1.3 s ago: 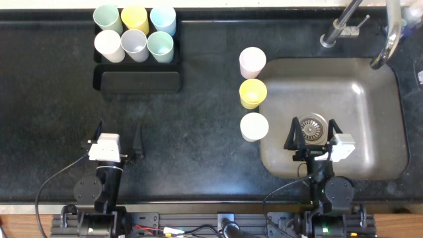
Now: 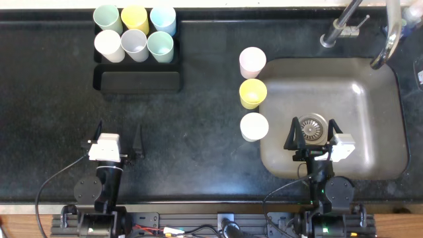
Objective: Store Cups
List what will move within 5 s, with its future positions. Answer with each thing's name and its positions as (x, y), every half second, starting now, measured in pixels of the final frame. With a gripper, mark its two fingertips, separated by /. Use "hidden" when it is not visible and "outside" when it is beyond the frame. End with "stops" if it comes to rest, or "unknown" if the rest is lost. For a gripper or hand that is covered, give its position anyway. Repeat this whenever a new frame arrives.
pink cup: (252, 63) (252, 63) (252, 63) (252, 63) (252, 63) (252, 63) (252, 63) (248, 61) (201, 45) (129, 20) (111, 34)
robot's left gripper: (100, 119)/(137, 122) (99, 120)/(135, 122) (108, 120)/(143, 124) outside (230, 51)/(261, 43) (223, 56)/(253, 44) (221, 65)/(250, 54) (231, 63)/(241, 59) (227, 57)/(228, 57) (131, 14)/(131, 14) (74, 73)/(74, 72)

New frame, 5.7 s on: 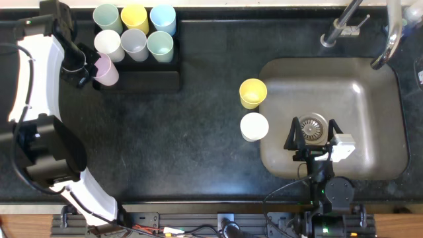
yellow cup: (252, 94) (252, 94) (252, 94) (252, 94) (252, 94) (252, 94) (252, 94) (252, 94) (245, 92) (214, 83) (160, 71)
robot's left gripper: (91, 76)/(92, 75) (94, 76)/(94, 76) (98, 77)/(98, 76) (88, 87)/(107, 62) (98, 65)/(123, 40) (211, 82)/(244, 77) (220, 95)/(252, 91) (224, 94)/(251, 91) (235, 91)/(235, 91) (186, 71)/(187, 71) (112, 69)/(112, 69)

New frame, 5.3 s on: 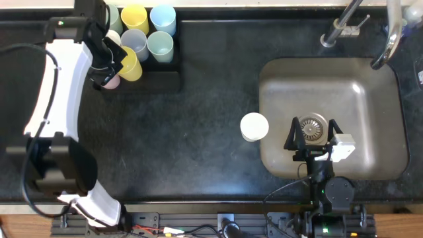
yellow cup: (127, 63) (132, 69) stops
robot's left gripper: (114, 69)/(114, 69) (120, 74)/(121, 74) (118, 78)/(125, 71) (104, 80)/(125, 53) (67, 122)/(104, 103) (76, 115)/(115, 111) (96, 122)/(131, 120) stops
robot's right gripper: (297, 119)/(332, 121) (297, 119)/(332, 121) (297, 119)/(332, 121) (297, 119)/(332, 121) (297, 119)/(332, 121) (297, 119)/(332, 121) (297, 119)/(332, 121) (297, 119)/(332, 121) (297, 119)/(332, 121) (301, 123)/(339, 125) (275, 135)/(314, 128)

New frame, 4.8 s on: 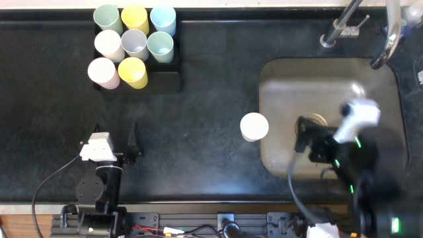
white cup: (254, 127) (254, 127) (254, 127) (254, 127) (256, 120) (204, 56) (165, 58) (163, 64) (164, 73) stops
robot's right gripper: (301, 124)/(344, 127) (268, 134)/(301, 120) (261, 129)/(289, 113) (261, 126)/(287, 111) (269, 116)/(269, 116) (216, 39)/(216, 39) (179, 51)/(179, 51) (177, 62)/(177, 62) (177, 67)/(177, 67) (179, 70)/(181, 67) (167, 75)/(190, 54)

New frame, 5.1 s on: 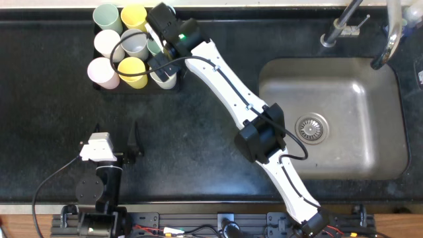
robot's right gripper: (165, 70)/(188, 49) (205, 20)/(243, 1) (326, 96)/(378, 101) (319, 149)/(362, 157) (313, 117)/(353, 124) (305, 117)/(342, 123) (307, 117)/(343, 124) (295, 120)/(332, 120) stops

